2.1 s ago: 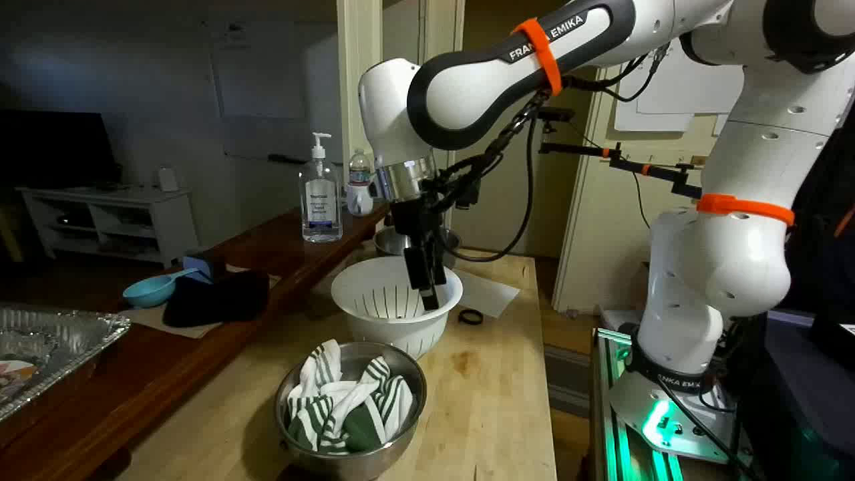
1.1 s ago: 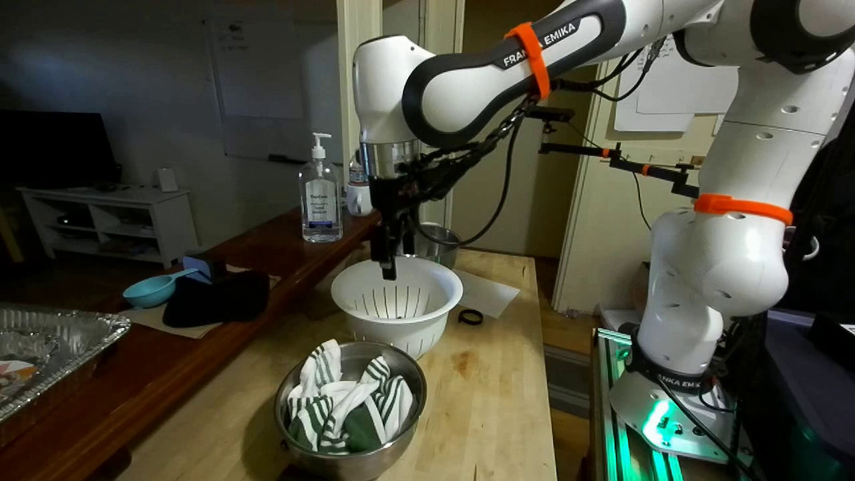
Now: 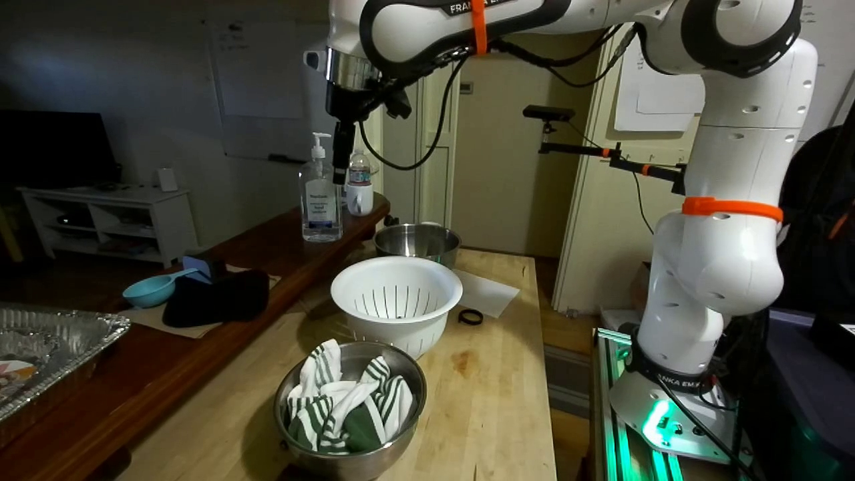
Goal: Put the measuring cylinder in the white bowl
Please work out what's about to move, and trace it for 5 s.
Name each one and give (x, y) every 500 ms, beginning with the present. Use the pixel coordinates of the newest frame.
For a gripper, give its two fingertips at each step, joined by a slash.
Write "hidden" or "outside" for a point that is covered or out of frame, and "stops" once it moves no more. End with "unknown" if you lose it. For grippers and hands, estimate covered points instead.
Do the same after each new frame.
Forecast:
blue measuring cup with dark handle block: (171, 282) (171, 282) (171, 282) (171, 282) (171, 282) (171, 282) (171, 282) (170, 283) (170, 284) (165, 260) (160, 209)
gripper: (342, 163)/(340, 183) (341, 162)/(339, 183) (291, 147)/(294, 169) (239, 181)/(251, 200) (234, 185)/(249, 204) (205, 229)/(229, 246) (211, 248)/(239, 261) (205, 252)/(233, 266) (199, 267)/(222, 279) (199, 250)/(216, 261) (182, 193)/(203, 206)

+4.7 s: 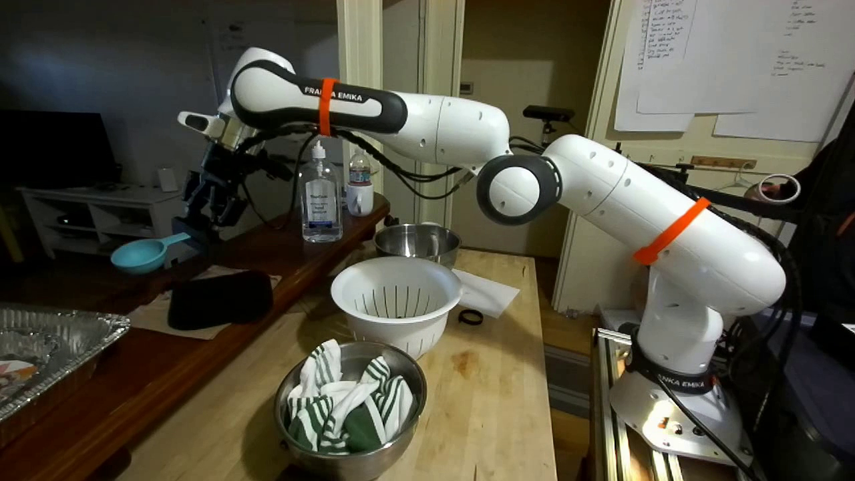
blue measuring cup with dark handle block: (162, 246) (159, 191) (168, 173) (206, 163) (250, 158) (267, 168) (296, 184) (353, 209) (389, 216) (397, 221) (409, 232)
gripper: (192, 229)/(210, 241) (188, 175)/(208, 188) (196, 149)/(213, 161) (240, 146)/(248, 156) (276, 138)/(277, 147) (277, 142)/(277, 151) (326, 151)/(325, 163) (370, 180)/(361, 196) (424, 187)/(411, 211) (418, 191)/(399, 212) (422, 202)/(408, 222)

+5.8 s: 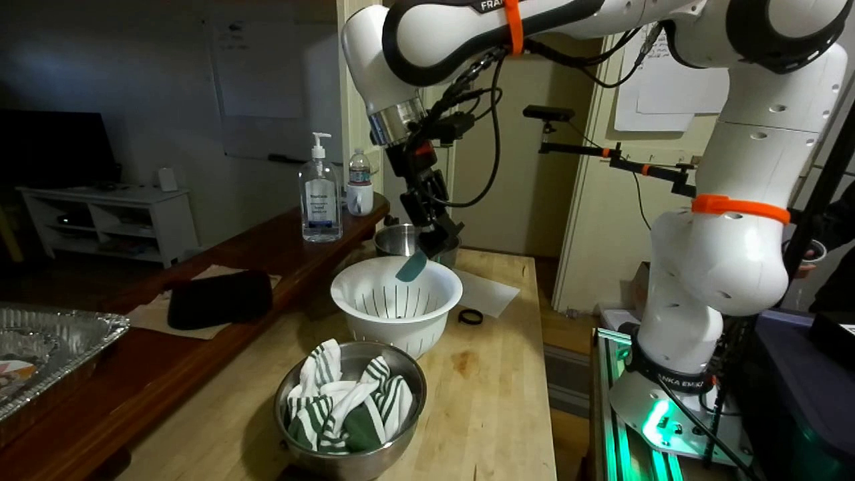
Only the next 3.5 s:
blue measuring cup with dark handle block: (427, 250) (435, 257) (430, 260) (409, 271) (405, 294) (407, 301) (400, 311) (397, 310)
gripper: (445, 228)/(437, 241) (452, 244)/(443, 258) (446, 244)/(433, 257) (424, 261)/(406, 273) (423, 282)/(405, 296) (428, 291)/(410, 305) (432, 285)/(401, 305) unknown

